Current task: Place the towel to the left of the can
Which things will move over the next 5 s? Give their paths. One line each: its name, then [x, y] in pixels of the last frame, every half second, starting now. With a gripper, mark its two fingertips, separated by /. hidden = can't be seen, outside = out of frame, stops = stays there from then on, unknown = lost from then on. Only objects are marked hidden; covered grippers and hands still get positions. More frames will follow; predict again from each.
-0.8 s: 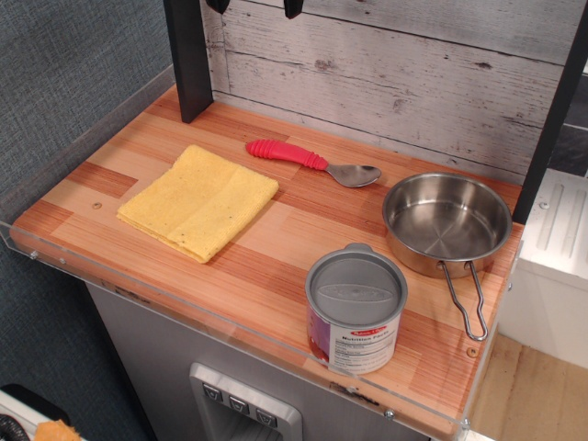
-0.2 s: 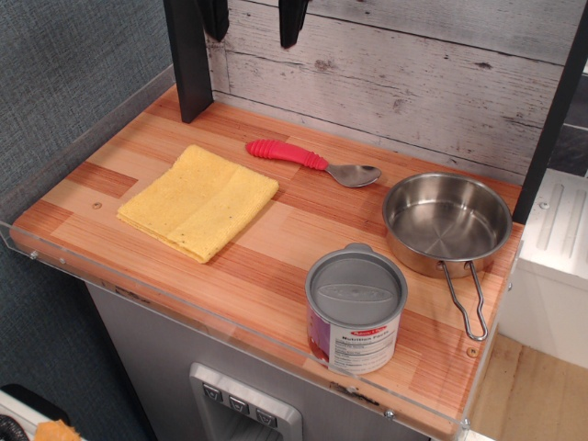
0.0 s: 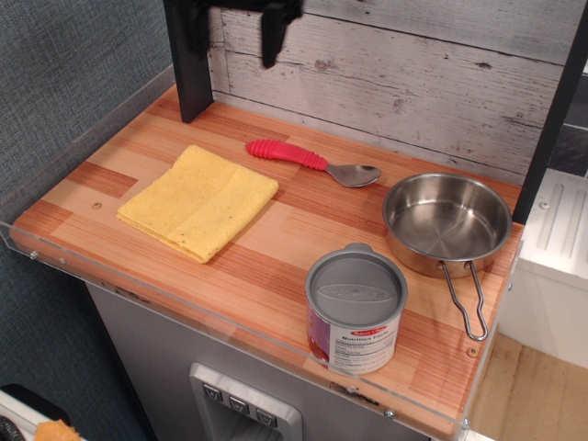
yellow folded towel: [198, 202] [198, 202] [198, 202] [201, 205] [212, 221] [223, 236] [238, 253] [248, 262] stops
black robot gripper: [201, 58]/[268, 67] [179, 132]/[216, 139] [157, 187]/[166, 188] [164, 219]/[173, 220] [176, 239]/[186, 240] [188, 258]/[198, 259] [204, 277]/[214, 278] [213, 287]/[223, 288] [209, 284]/[226, 286] [191, 255]/[239, 260] [172, 203]/[243, 212]

